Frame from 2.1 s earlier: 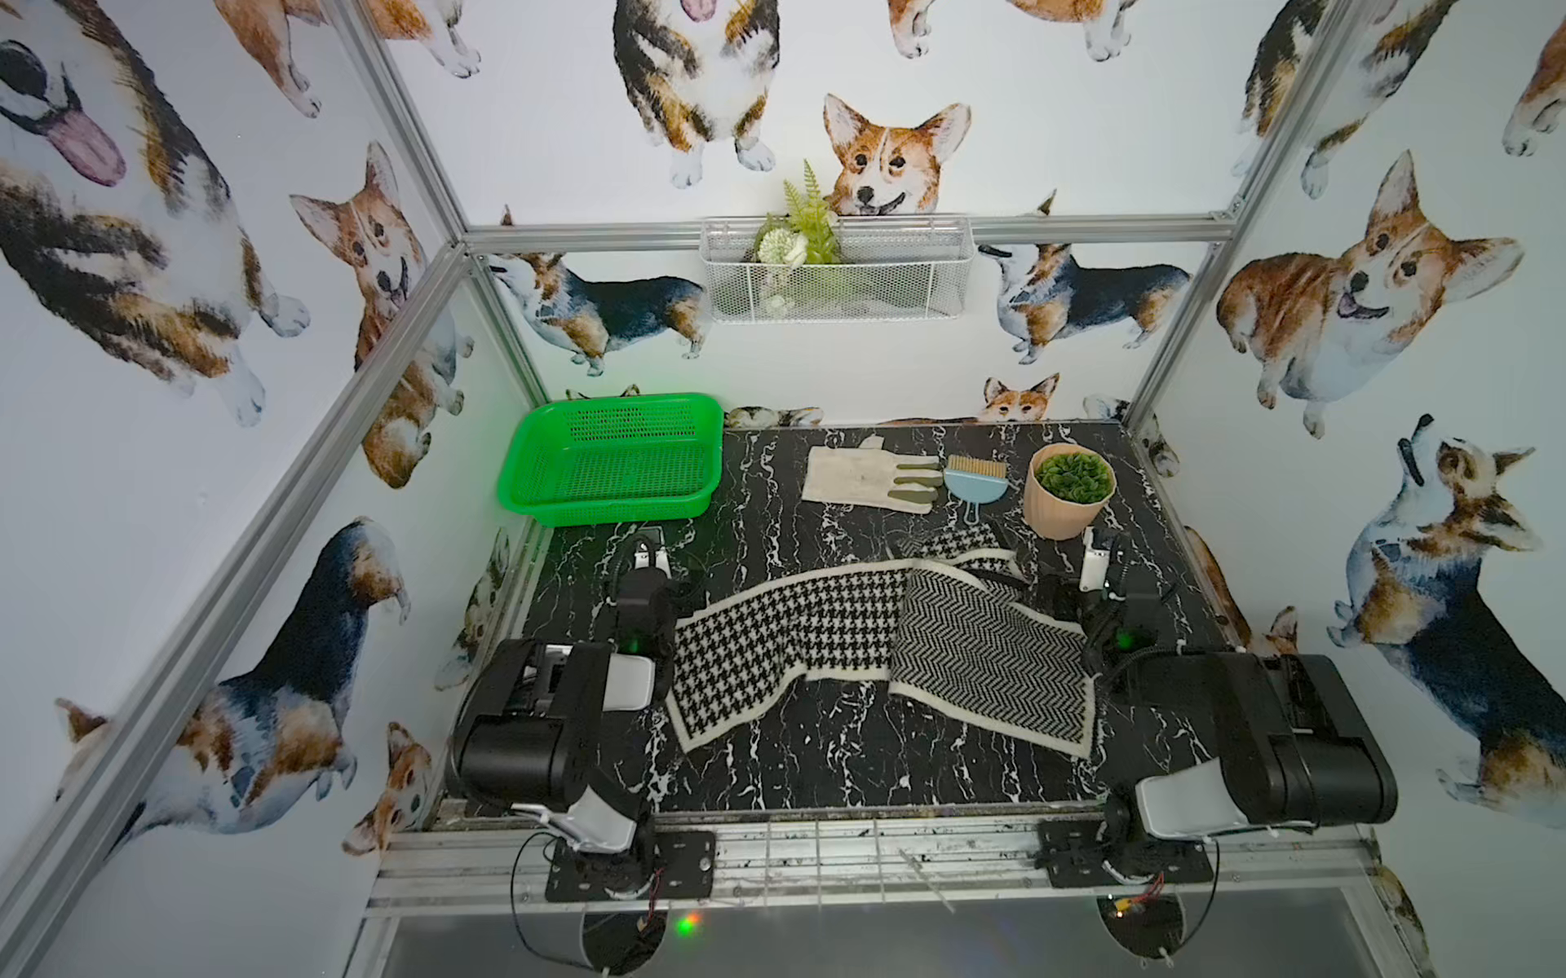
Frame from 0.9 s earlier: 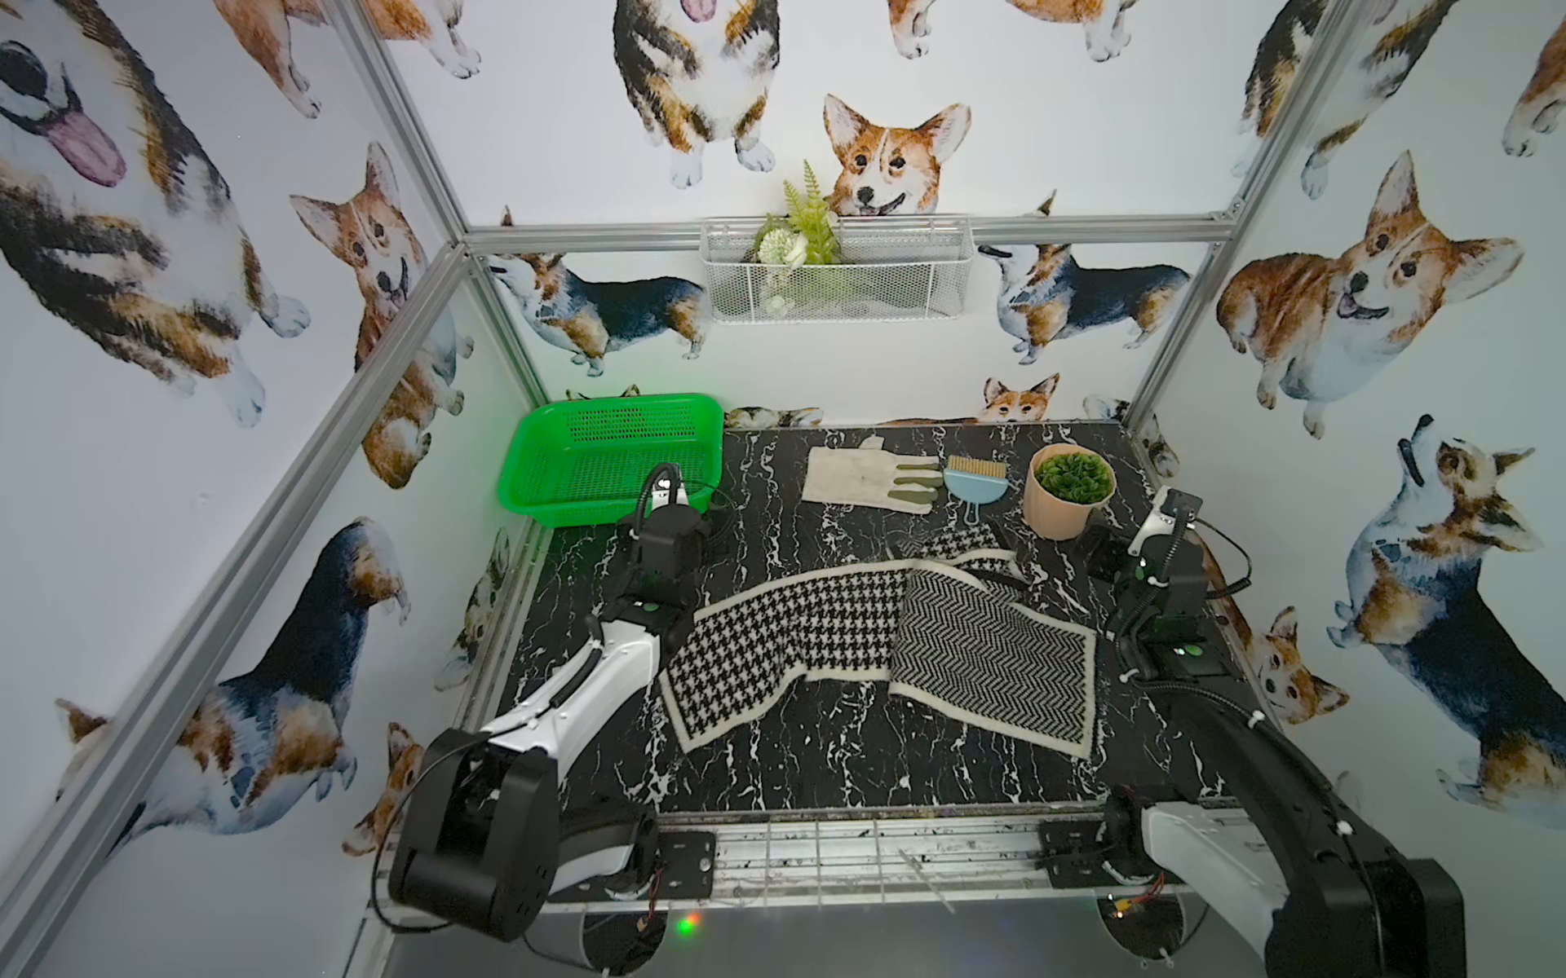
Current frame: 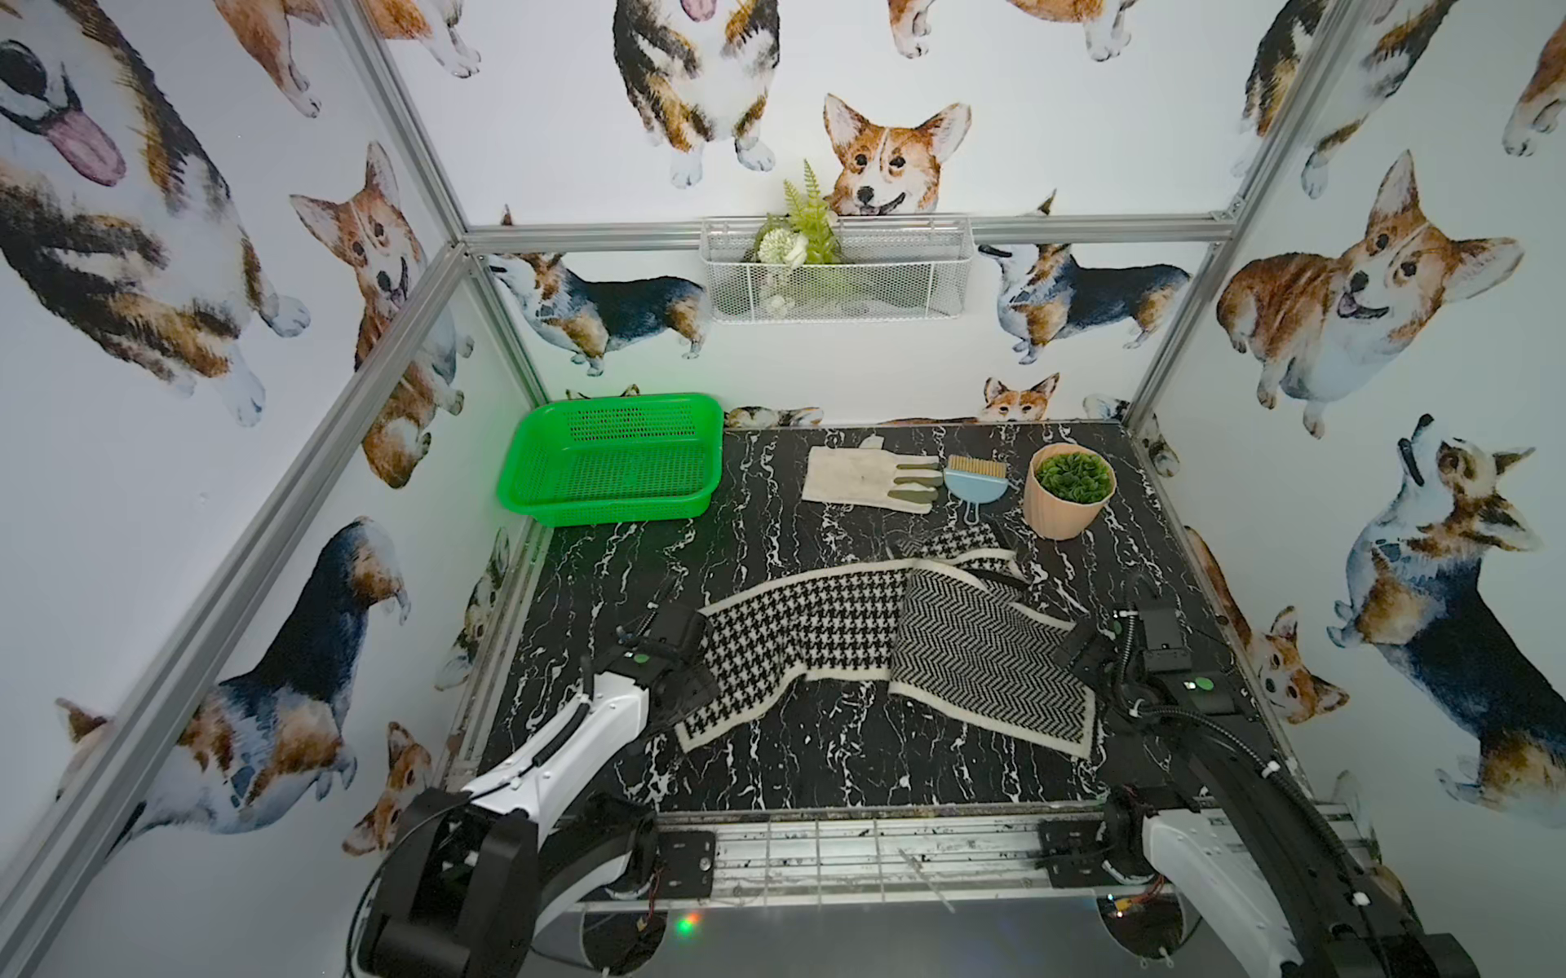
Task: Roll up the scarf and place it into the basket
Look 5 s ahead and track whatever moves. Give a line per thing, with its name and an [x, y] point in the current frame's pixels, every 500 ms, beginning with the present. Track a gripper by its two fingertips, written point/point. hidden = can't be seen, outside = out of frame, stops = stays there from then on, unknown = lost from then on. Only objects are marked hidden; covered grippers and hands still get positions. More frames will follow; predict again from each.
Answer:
black and white patterned scarf: [891, 636] [891, 636] [891, 635] [891, 633] [911, 618] [926, 587] [926, 568] [949, 569] [963, 570] [953, 566] [949, 563]
left gripper: [695, 702]/[710, 675] [685, 691]/[694, 670] [687, 687]/[694, 673] [675, 677]/[680, 667] [646, 650]/[651, 640] [601, 613]/[606, 603] [580, 594]/[585, 584] [580, 606]/[585, 594] [601, 618]/[614, 597] [815, 617]/[838, 587] [993, 607]/[1013, 578]
right gripper: [1060, 663]/[1084, 631] [1077, 676]/[1092, 649] [1079, 673]/[1087, 655] [1077, 675]/[1081, 665] [1129, 605]/[1134, 596] [1234, 513]/[1238, 502] [1292, 452]/[1294, 439] [1319, 393]/[1320, 379] [1334, 336]/[1334, 321] [1273, 305]/[1275, 290] [1236, 277]/[1240, 263]

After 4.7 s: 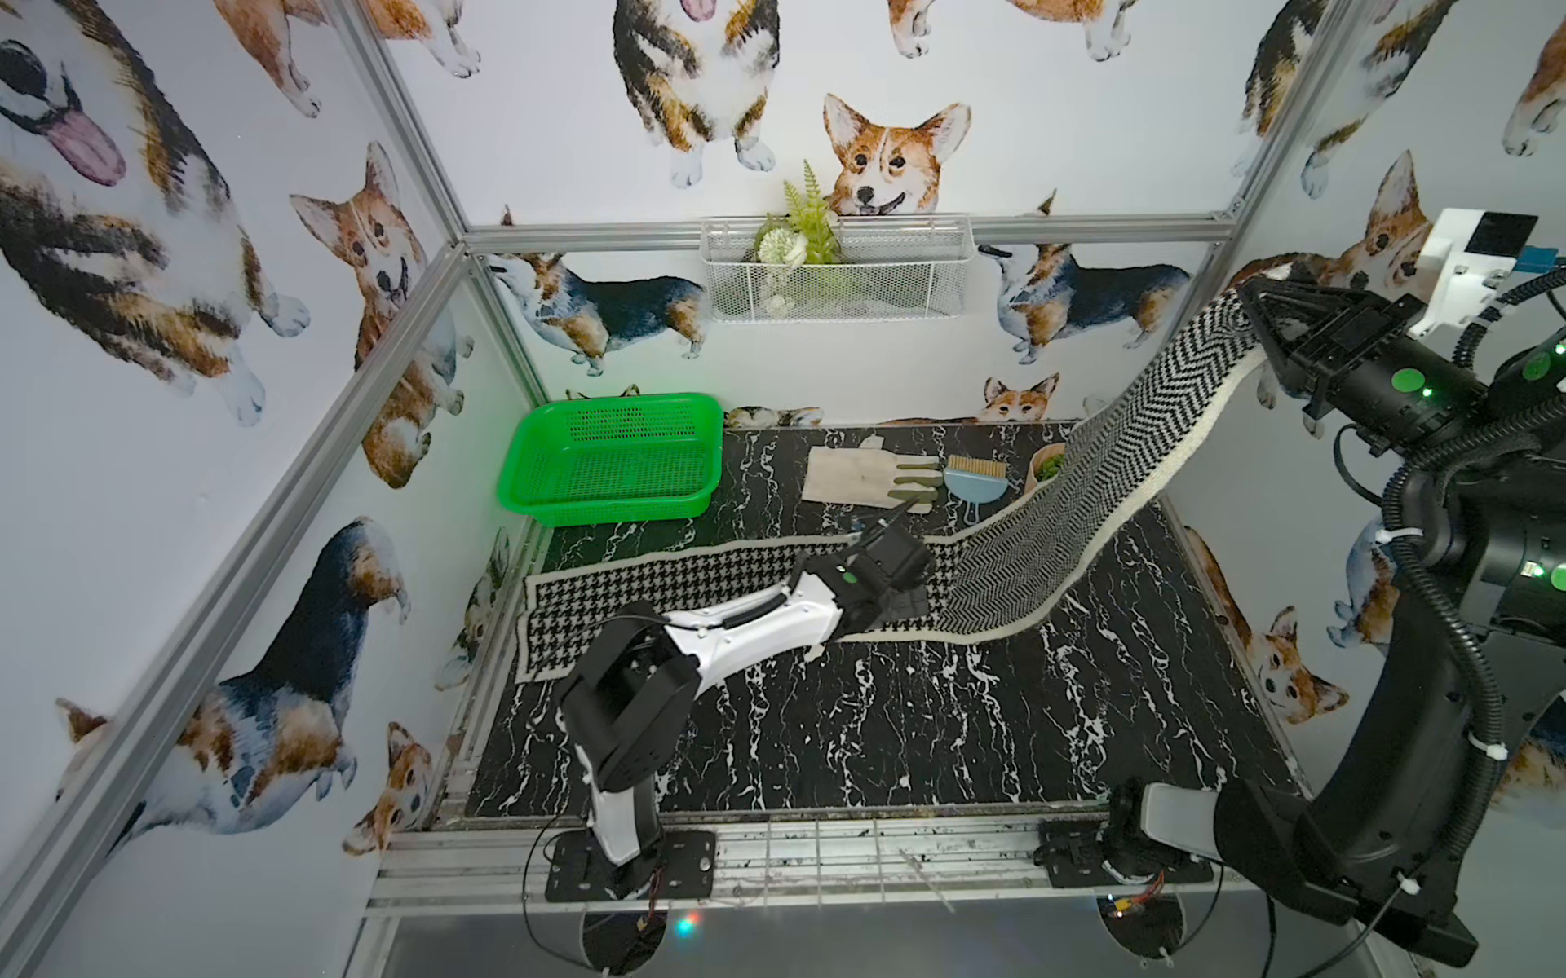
black and white patterned scarf: [949, 565] [949, 562] [945, 574] [938, 585] [899, 590] [888, 586] stops
left gripper: [910, 614]/[932, 584] [1035, 604]/[1055, 575] [1014, 603]/[1032, 572] [989, 599]/[1006, 567] [935, 580]/[951, 550] [927, 542]/[946, 513] [939, 519]/[958, 489] [944, 512]/[964, 483] [933, 504]/[954, 475] [916, 515]/[939, 486] [896, 556]/[918, 528]
right gripper: [1245, 298]/[1248, 284] [1231, 267]/[1236, 252] [1190, 301]/[1195, 287] [1133, 337]/[1138, 324] [1015, 360]/[1020, 348] [992, 336]/[997, 323] [990, 307]/[995, 295] [975, 326]/[980, 314] [969, 321]/[974, 309] [962, 319]/[967, 307] [957, 322]/[962, 309]

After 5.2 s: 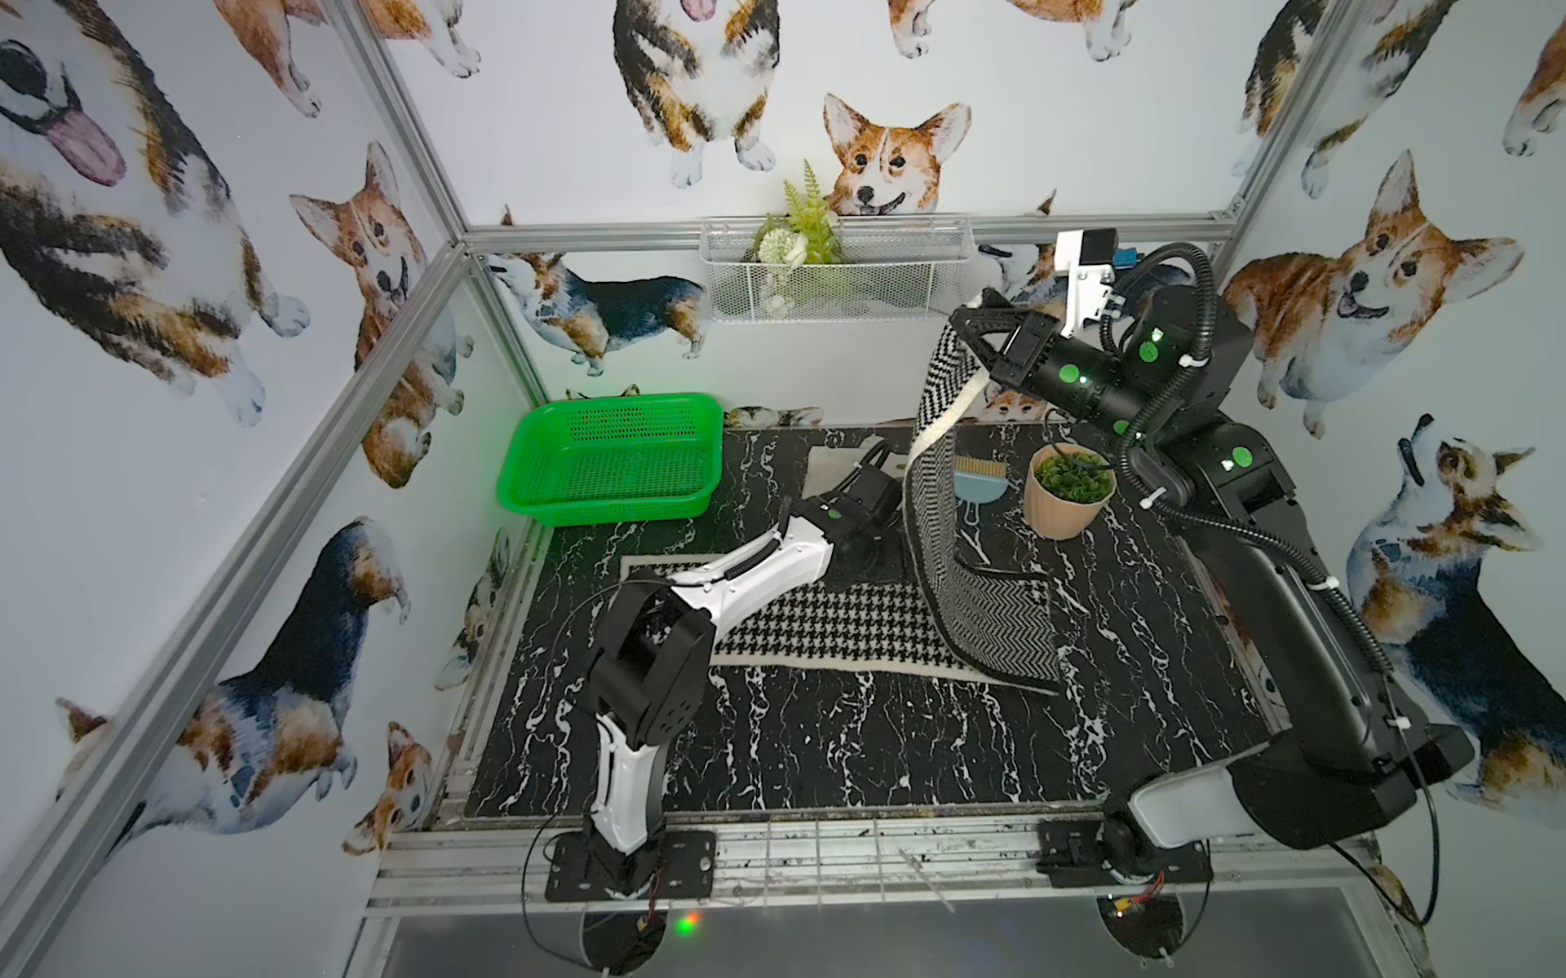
left gripper: [886, 575]/[908, 548] [935, 562]/[957, 533] [954, 513]/[976, 484] [954, 521]/[976, 491] [940, 560]/[962, 531] [974, 575]/[996, 545] [957, 524]/[979, 494] [914, 507]/[936, 478] [874, 522]/[896, 492] [864, 535]/[887, 505] [850, 526]/[873, 495]
right gripper: [954, 323]/[959, 311] [959, 333]/[964, 320] [969, 325]/[974, 313] [986, 289]/[991, 276] [988, 298]/[993, 286] [984, 315]/[988, 303] [970, 323]/[975, 311] [949, 298]/[954, 286] [920, 329]/[925, 317] [917, 353]/[922, 341] [900, 361]/[905, 350]

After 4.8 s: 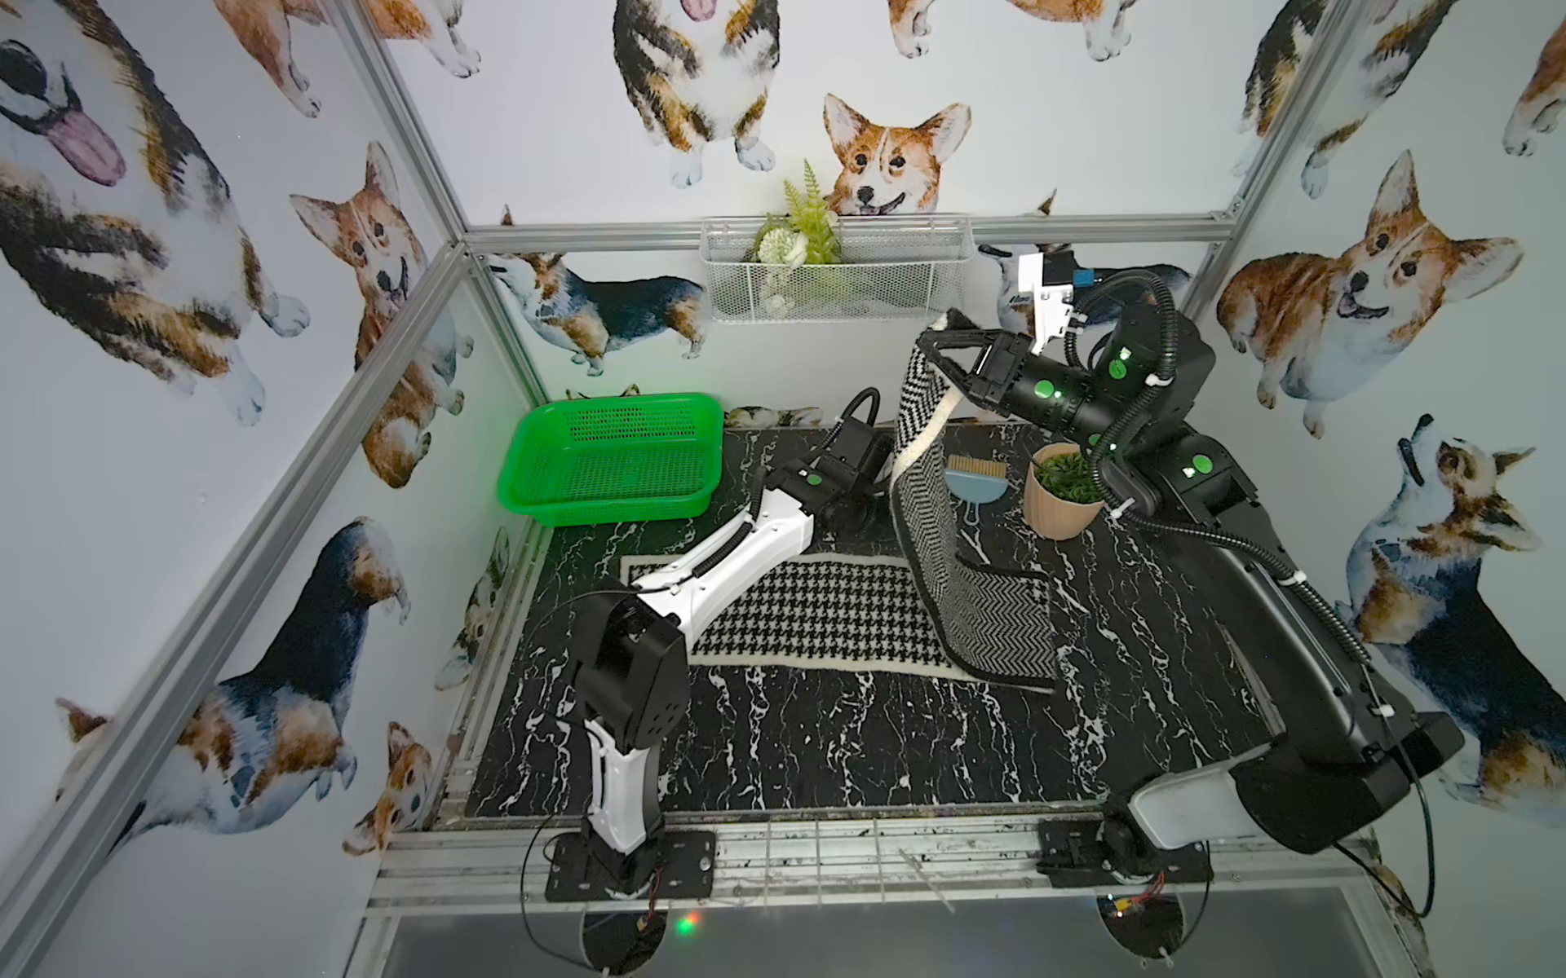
black and white patterned scarf: [876, 584] [857, 596] [840, 606] [835, 609] stops
left gripper: [869, 518]/[893, 489] [813, 542]/[833, 508] [735, 554]/[757, 520] [713, 562]/[731, 525] [696, 558]/[711, 523] [672, 567]/[689, 533] [649, 579]/[668, 546] [642, 585]/[661, 554] [626, 585]/[647, 555] [611, 581]/[633, 552] [630, 574]/[650, 543]
right gripper: [920, 345]/[925, 333] [860, 395]/[865, 385] [788, 460]/[793, 450] [740, 497]/[744, 487] [716, 515]/[721, 505] [694, 529]/[698, 519] [673, 542]/[678, 532] [659, 545]/[664, 535] [650, 554]/[655, 544] [653, 568]/[661, 550] [735, 560]/[747, 533]

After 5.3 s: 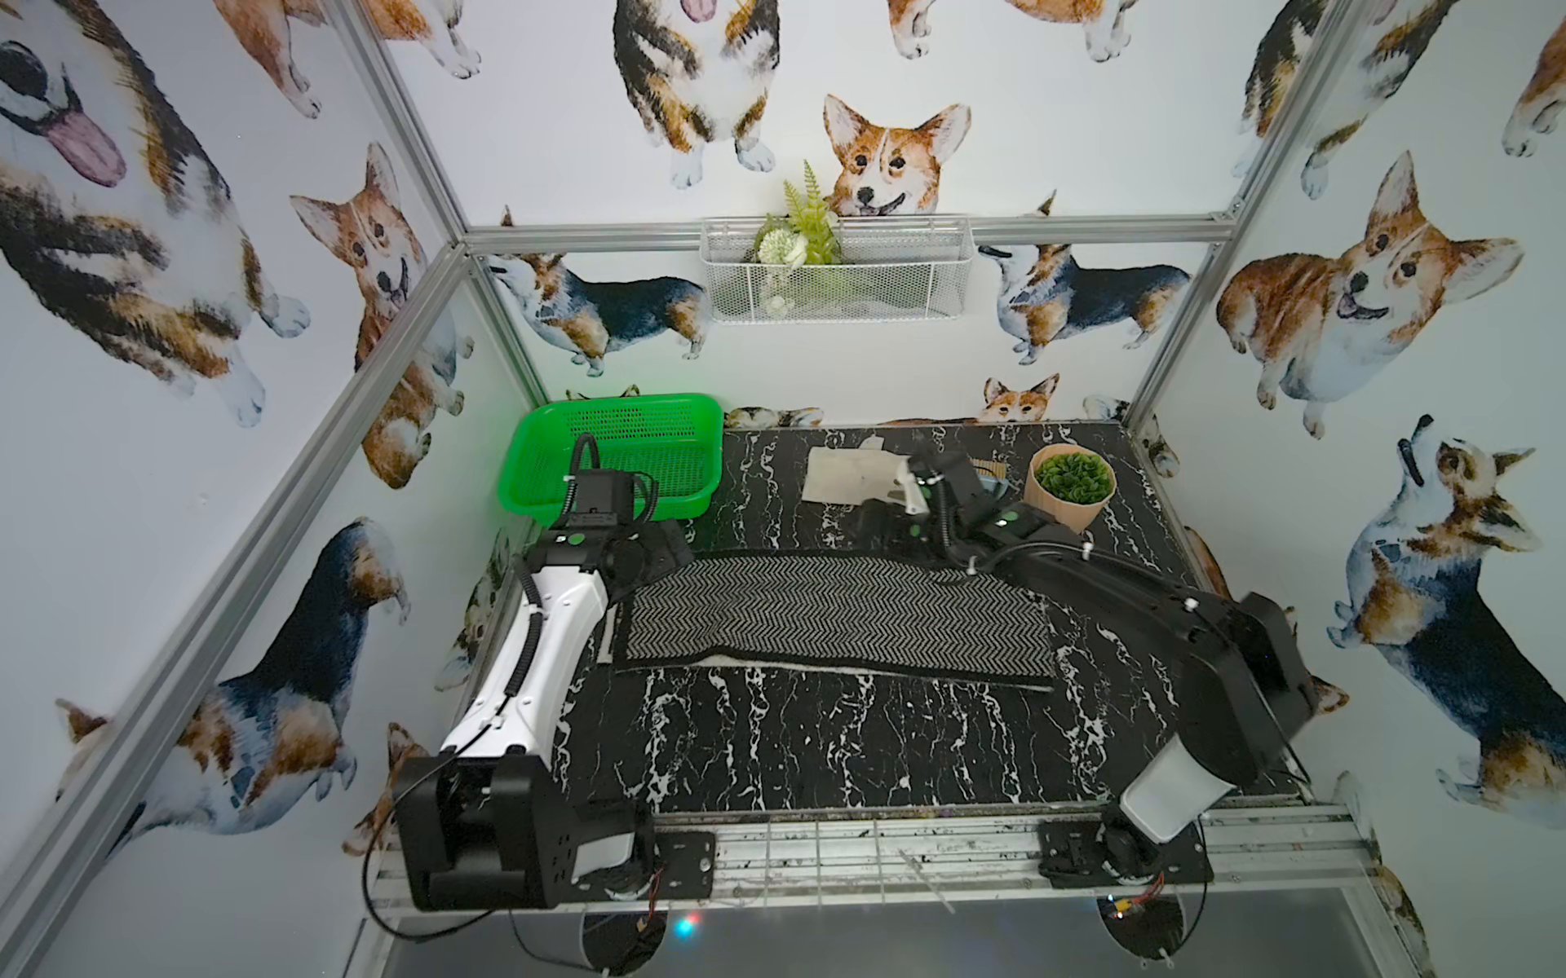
black and white patterned scarf: [832, 616] [832, 616] [853, 614] [874, 611] [899, 609] [908, 610] [917, 611] [909, 615] stops
left gripper: [668, 570]/[685, 535] [759, 565]/[773, 531] [837, 590]/[852, 556] [916, 615]/[931, 581] [981, 638]/[996, 604] [927, 637]/[940, 604] [872, 636]/[885, 604] [812, 670]/[825, 640] [803, 667]/[814, 645] [800, 660]/[808, 646] [790, 655]/[797, 643]
right gripper: [847, 535]/[859, 509] [1028, 614]/[1042, 587] [1052, 596]/[1063, 575] [1077, 579]/[1084, 564] [1092, 560]/[1097, 550] [1043, 540]/[1048, 529] [994, 520]/[999, 508] [944, 518]/[949, 505] [931, 518]/[936, 505] stops

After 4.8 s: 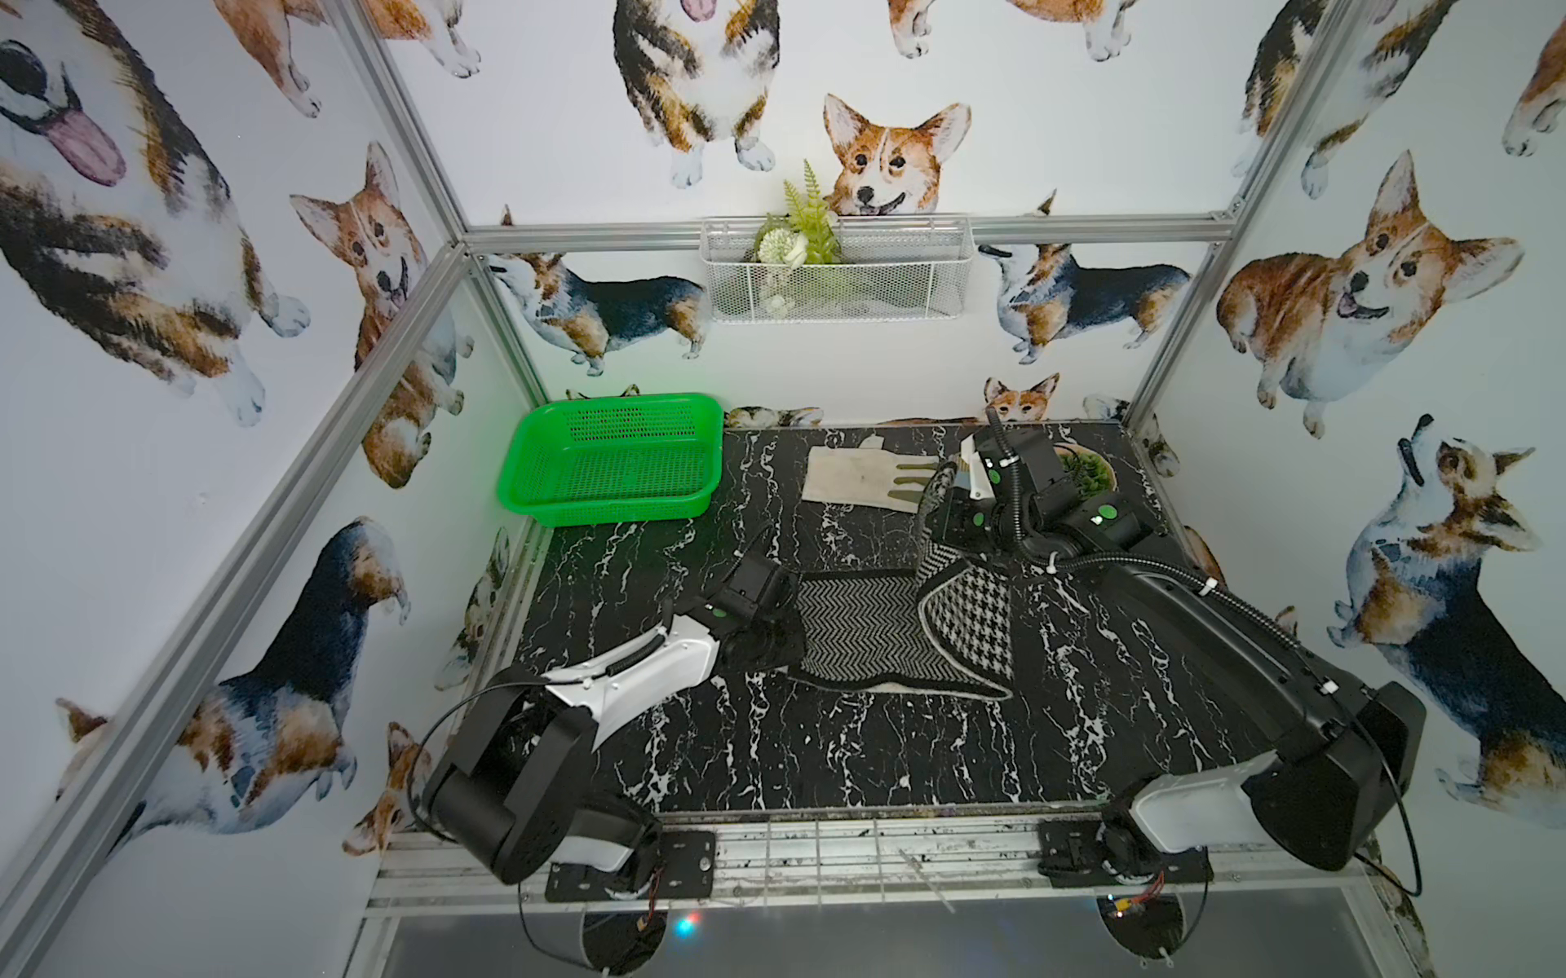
black and white patterned scarf: [905, 616] [903, 616] [898, 619] [886, 623] [882, 628] [878, 631] [876, 633] [876, 636] [876, 636] [874, 632] [866, 616]
left gripper: [790, 655]/[798, 643] [788, 655]/[795, 643] [773, 653]/[780, 641] [749, 658]/[763, 628] [747, 658]/[761, 628] [746, 660]/[761, 631] [746, 663]/[761, 633] [744, 660]/[759, 631] [807, 642]/[822, 608] [845, 640]/[858, 609] [834, 589]/[851, 562]
right gripper: [927, 526]/[932, 513] [925, 531]/[930, 518] [920, 535]/[925, 523] [881, 543]/[886, 531] [852, 555]/[857, 543] [820, 575]/[825, 562] [798, 592]/[803, 579] [773, 604]/[778, 589] [902, 567]/[913, 542] [961, 604]/[971, 579] [947, 626]/[954, 611]

